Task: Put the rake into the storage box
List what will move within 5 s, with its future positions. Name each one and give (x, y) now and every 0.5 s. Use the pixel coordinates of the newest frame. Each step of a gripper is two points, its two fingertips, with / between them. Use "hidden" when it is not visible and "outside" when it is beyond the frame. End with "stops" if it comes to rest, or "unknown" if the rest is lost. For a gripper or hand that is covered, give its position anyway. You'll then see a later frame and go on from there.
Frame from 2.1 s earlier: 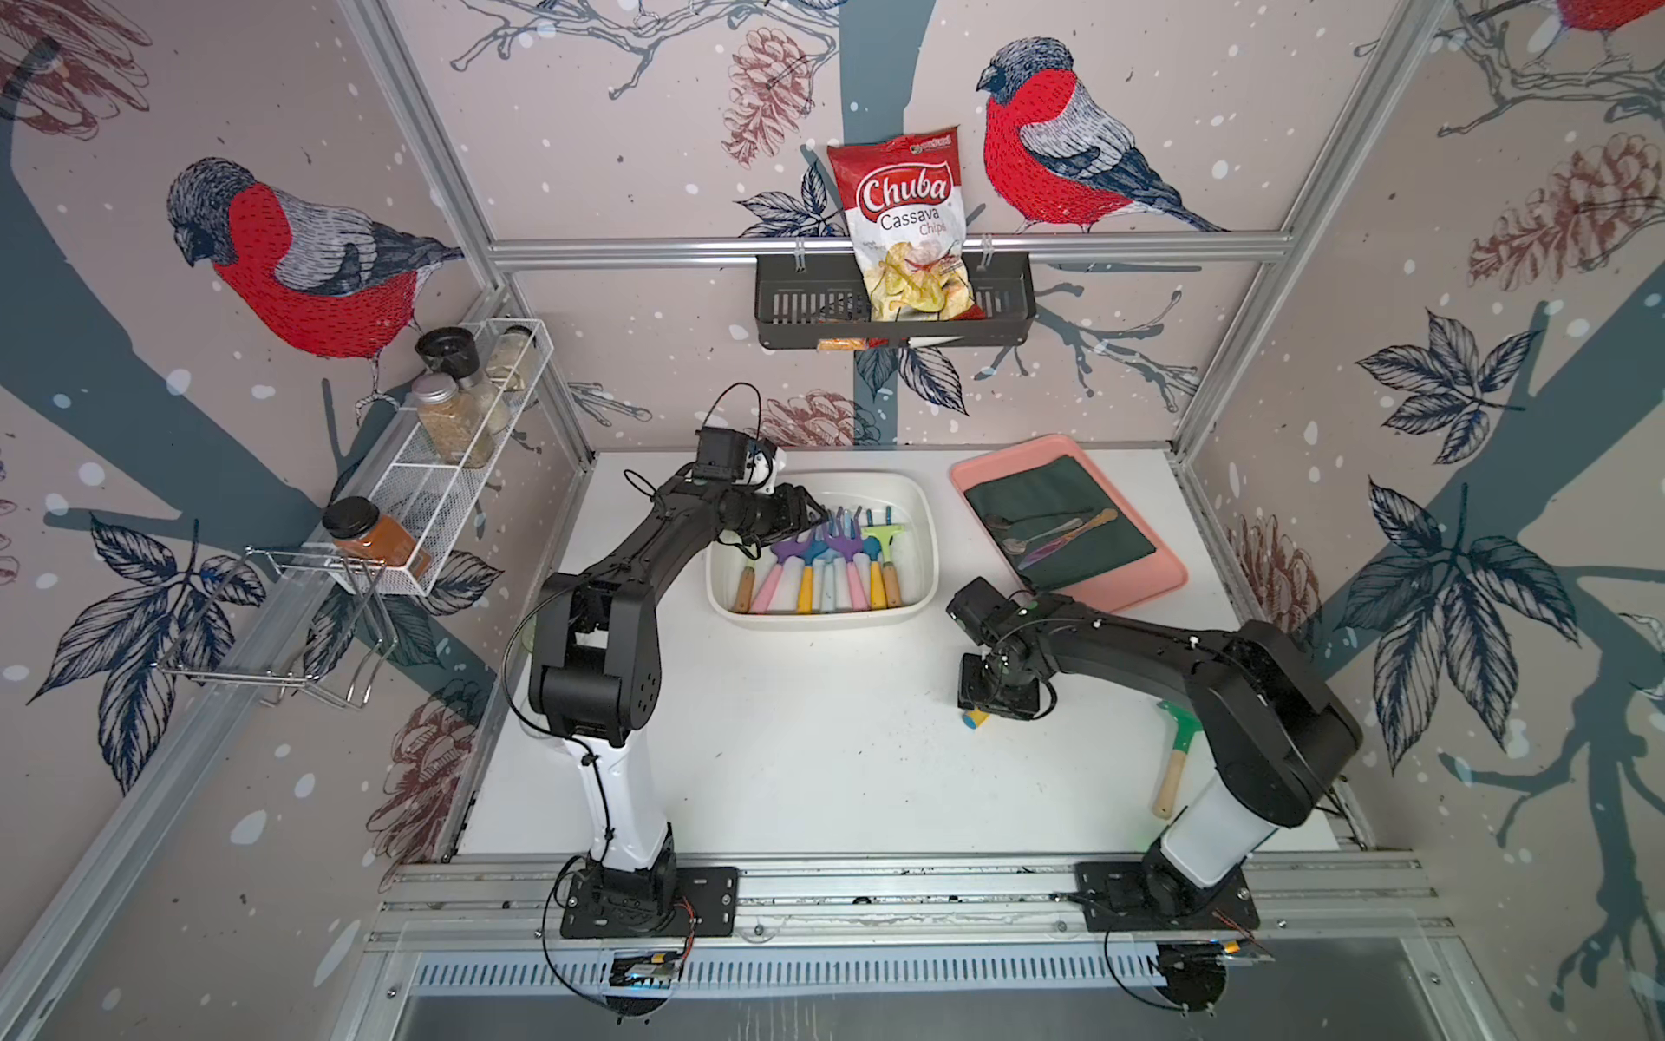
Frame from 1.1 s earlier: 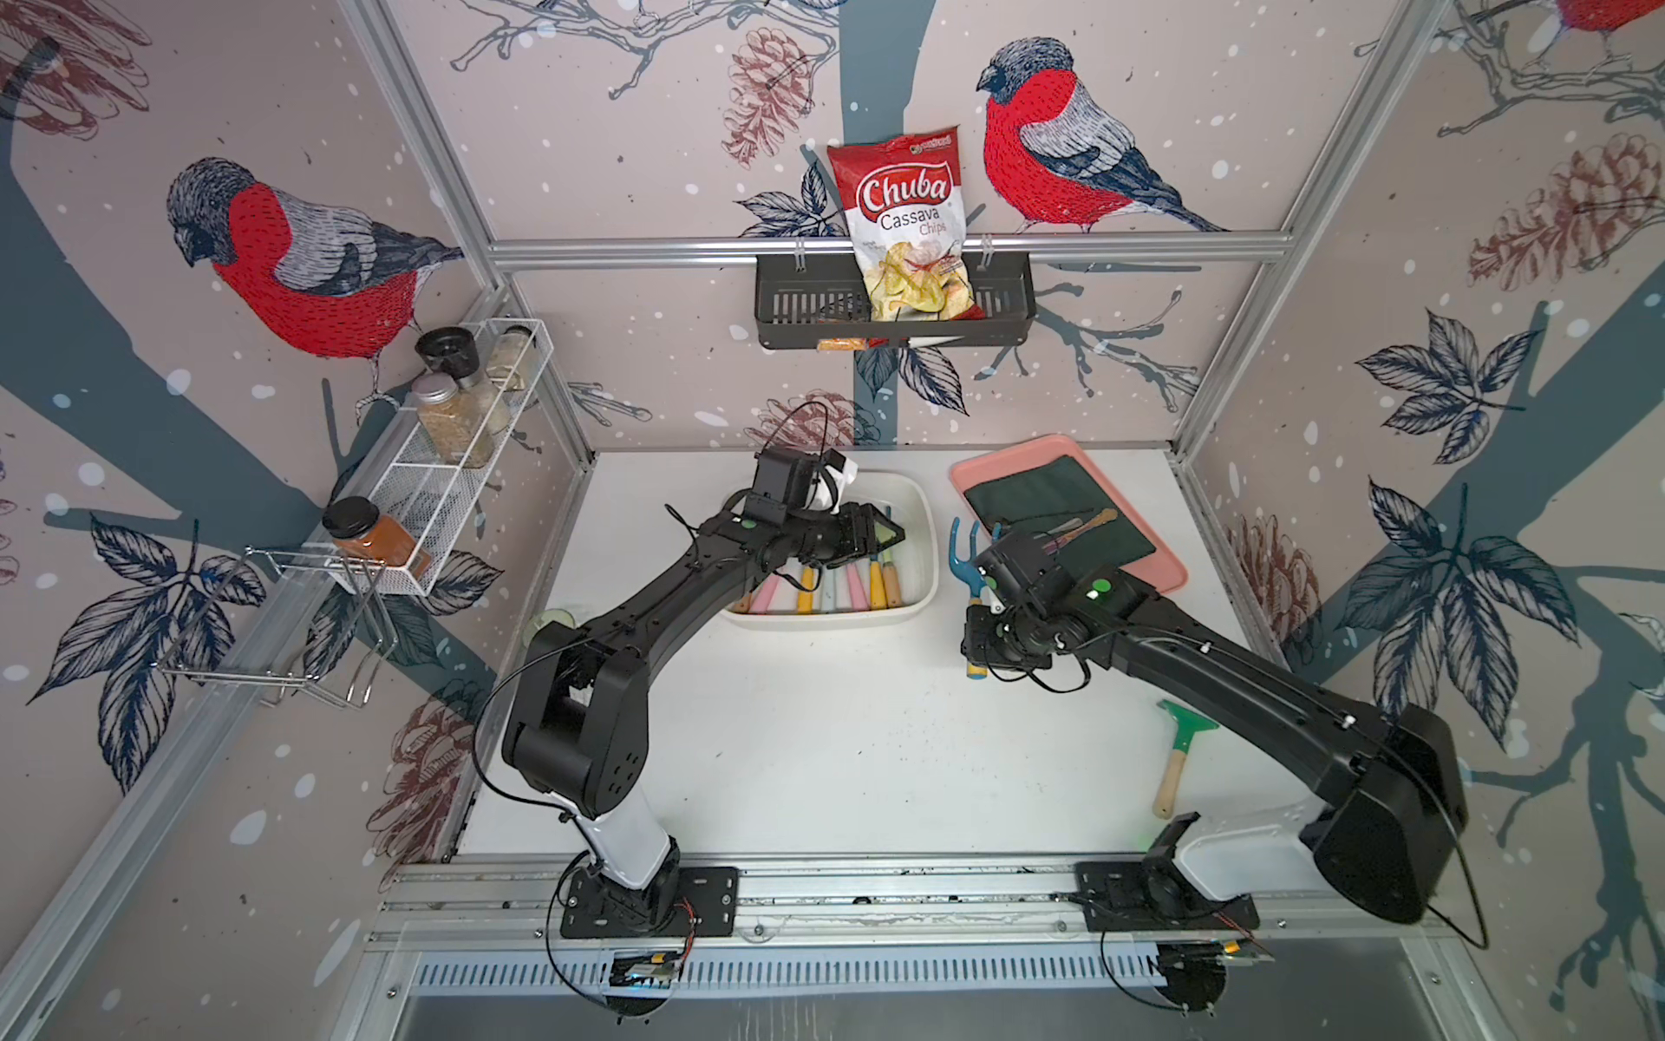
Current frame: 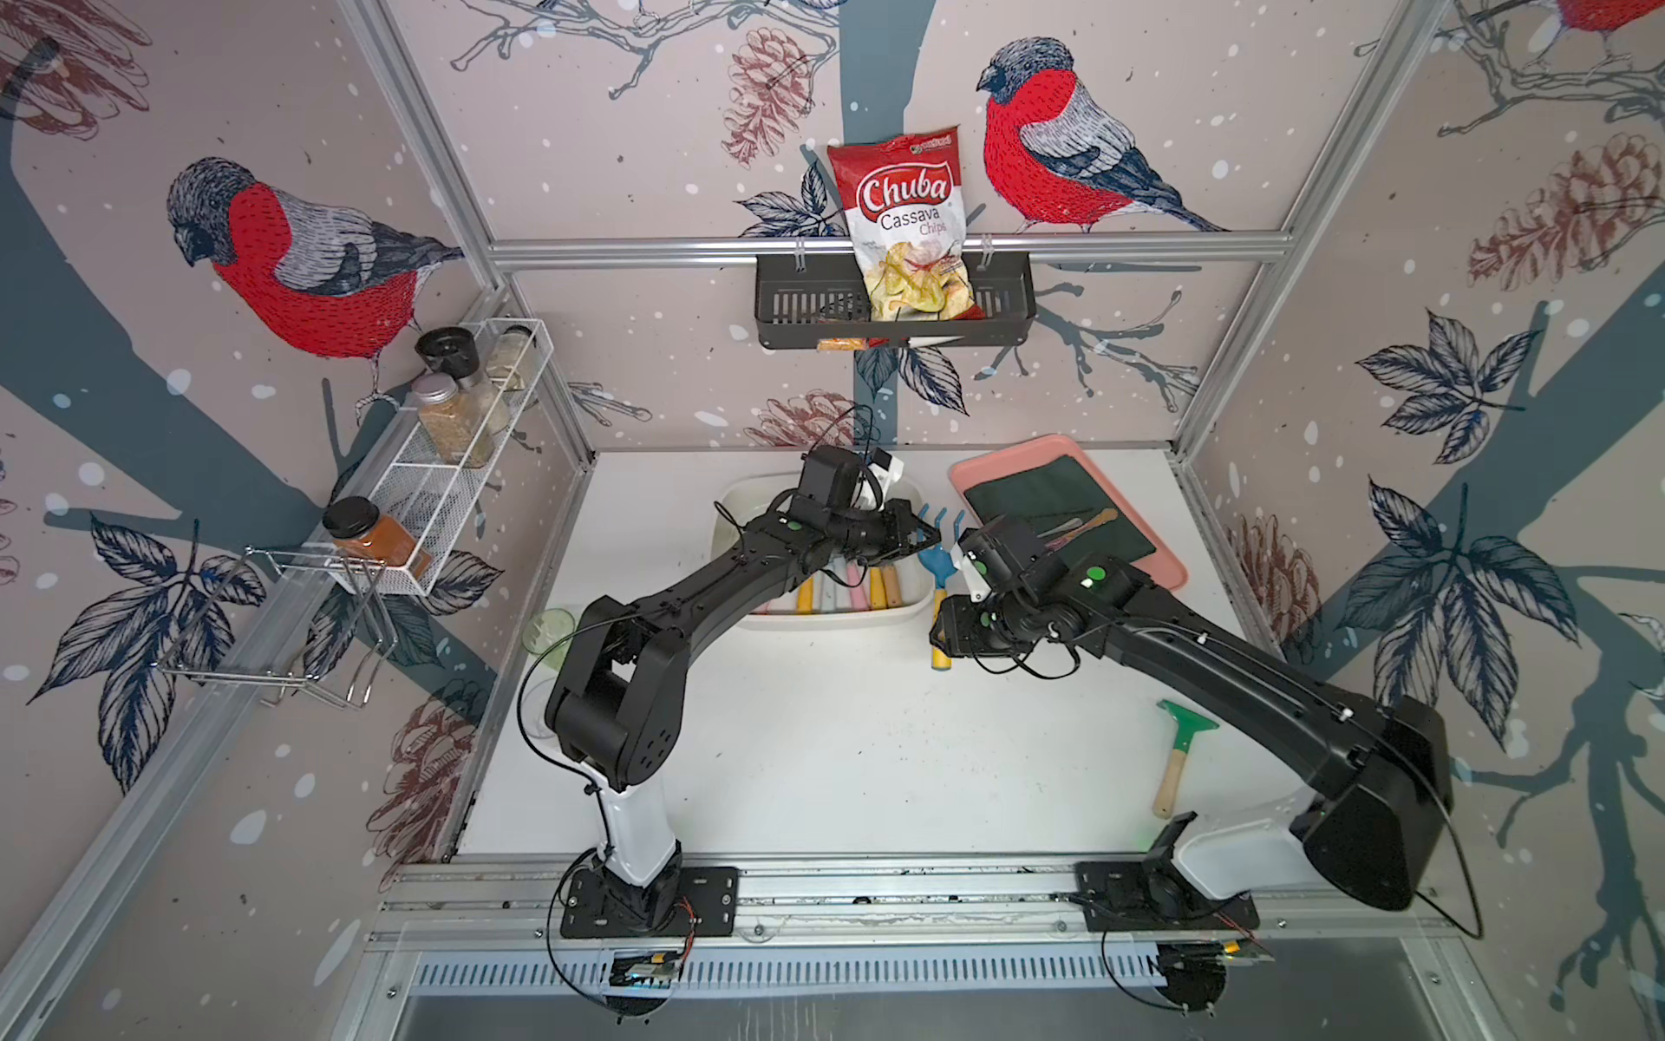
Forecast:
blue rake with yellow handle: (939, 591) (846, 565) (801, 556) (793, 547) (787, 536) (786, 542) (784, 552) stops
robot's left gripper: (937, 537)/(939, 536) (833, 503)/(834, 502) (795, 514)/(796, 513) (790, 512)/(791, 511) (785, 493)/(786, 492) (780, 502)/(782, 501) (779, 512)/(785, 508) (765, 515)/(786, 501) (753, 512)/(780, 495) (775, 509)/(803, 493) (793, 518)/(821, 502)
robot's right gripper: (931, 638)/(961, 639) (944, 628)/(991, 632) (949, 628)/(995, 633) (958, 631)/(1004, 638) (958, 633)/(1004, 640) (960, 634)/(1006, 642) (961, 635)/(1007, 643) (975, 631)/(1022, 641) (1039, 634)/(1102, 666) (1143, 672)/(1202, 726) (1162, 688)/(1217, 748)

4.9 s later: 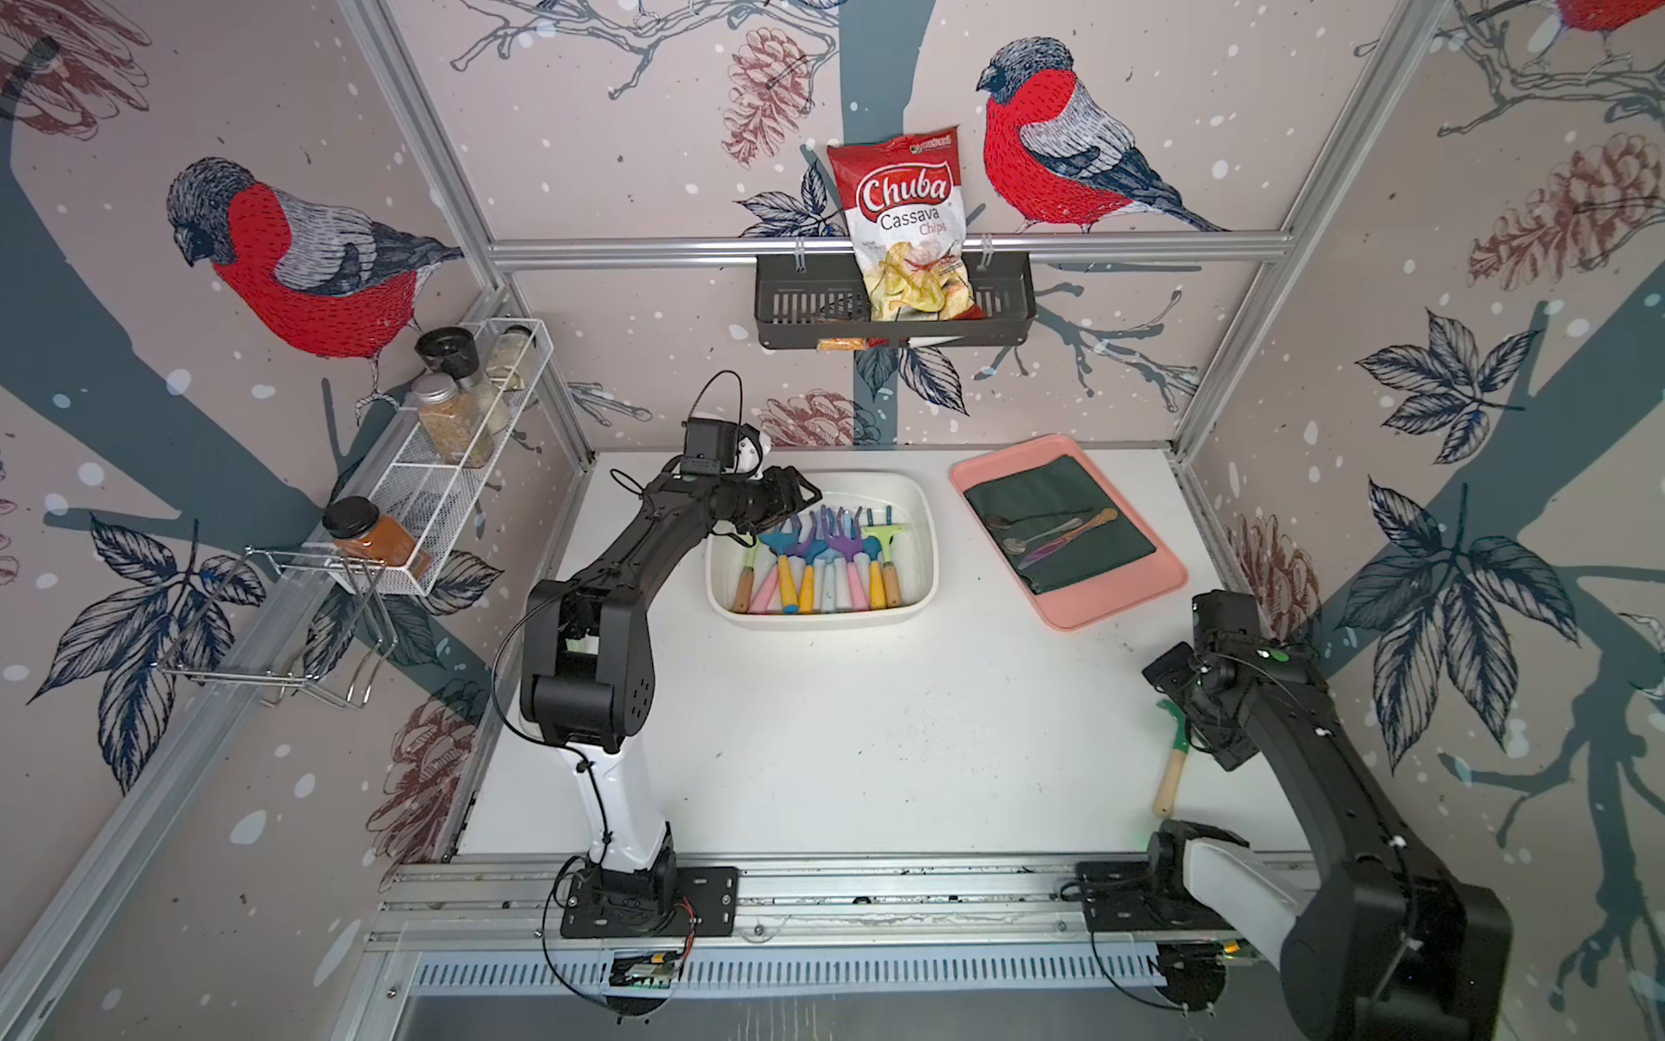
green rake with wooden handle: (1178, 755) (1178, 755) (1149, 741) (1142, 741) (1119, 732) (1057, 693) (949, 608) (901, 593) (892, 589) (889, 583) (880, 576)
robot's left gripper: (791, 511)/(819, 495) (794, 536)/(823, 520) (791, 537)/(820, 522) (795, 549)/(821, 534) (799, 544)/(824, 531) (823, 549)/(847, 535) (859, 540)/(881, 526) (874, 548)/(896, 537) (882, 549)/(891, 544) (889, 546)/(890, 545) (891, 533)/(893, 532)
robot's right gripper: (1165, 684)/(1219, 744) (1141, 698)/(1196, 755) (1101, 704)/(1157, 750) (1100, 724)/(1144, 760) (1105, 744)/(1120, 755) (1051, 700)/(1062, 707) (926, 620)/(936, 623) (879, 602)/(890, 604) (875, 605)/(887, 606) (869, 602)/(881, 603) (862, 607)/(897, 609)

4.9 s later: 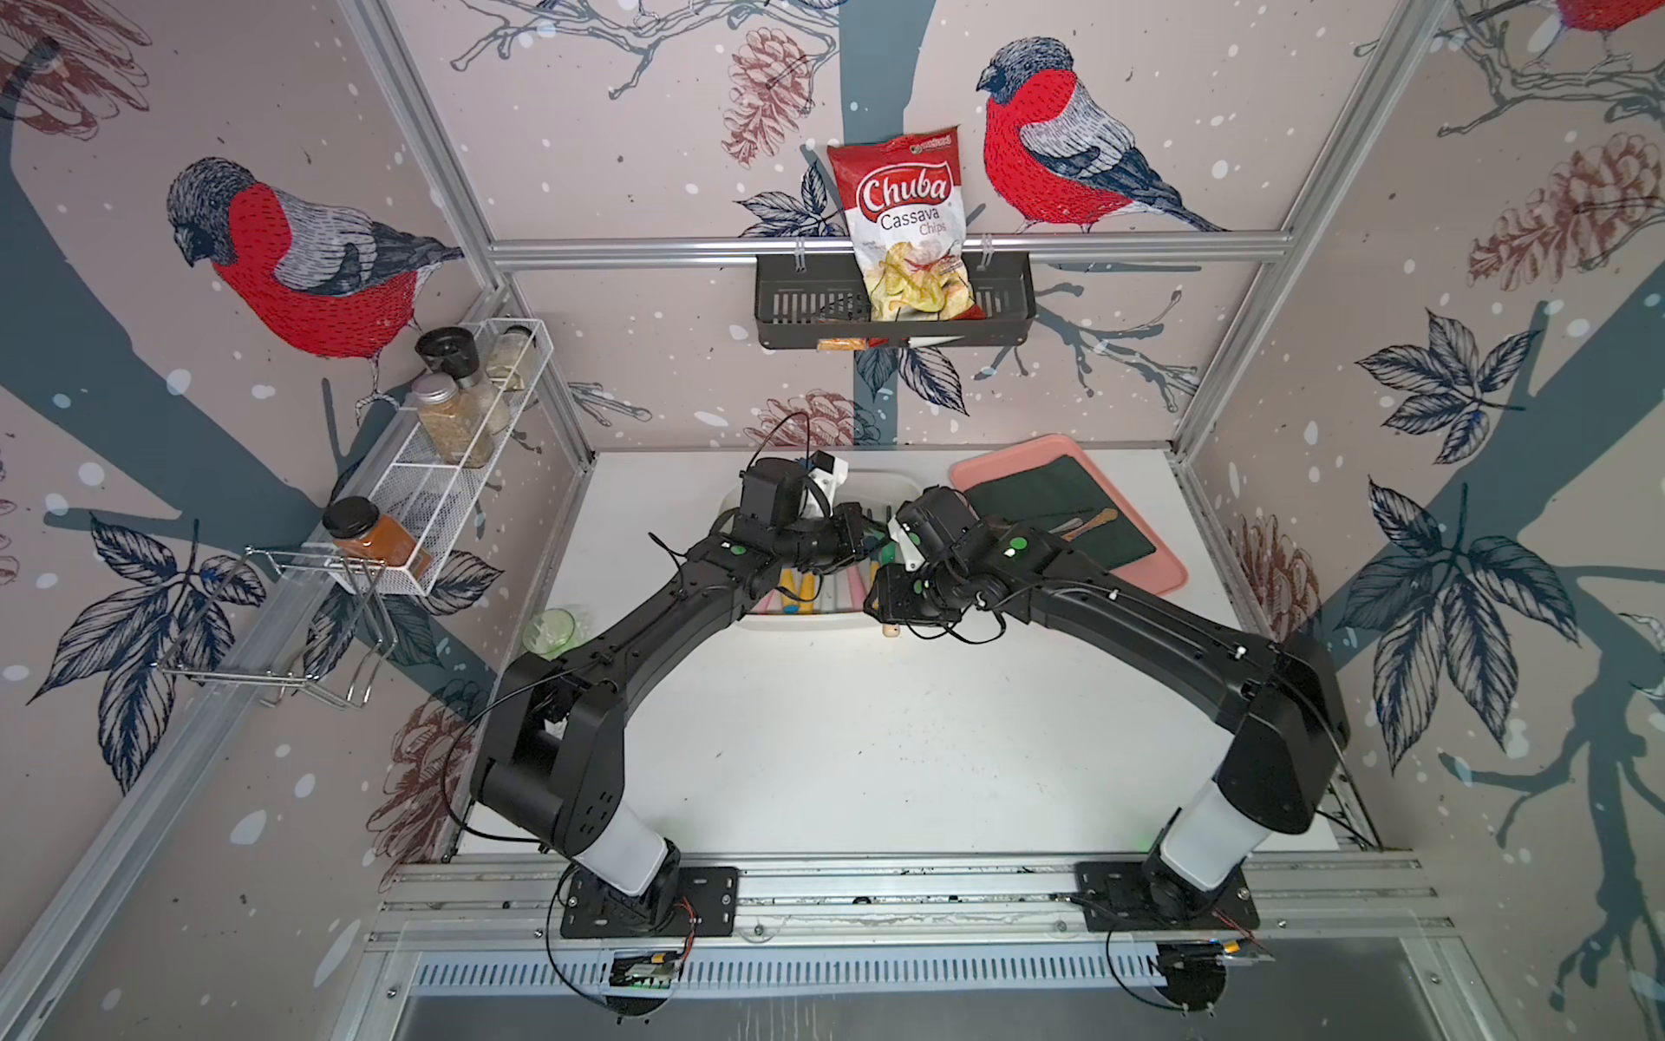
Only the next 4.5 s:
green rake with wooden handle: (887, 578) (852, 568) (822, 560) stops
robot's left gripper: (892, 535)/(893, 535) (853, 512)/(854, 511) (823, 523)/(824, 522) (824, 533)/(825, 532) (816, 542)/(821, 537) (799, 541)/(822, 523) (772, 536)/(807, 515) (641, 565)/(702, 552) (637, 615)/(698, 604) (625, 597)/(688, 581)
robot's right gripper: (864, 607)/(892, 609) (898, 579)/(940, 590) (936, 575)/(976, 591) (938, 581)/(977, 597) (943, 581)/(982, 597) (946, 583)/(986, 599) (962, 570)/(1014, 591) (1073, 566)/(1137, 593) (1126, 577)/(1191, 607) (1124, 579)/(1189, 603)

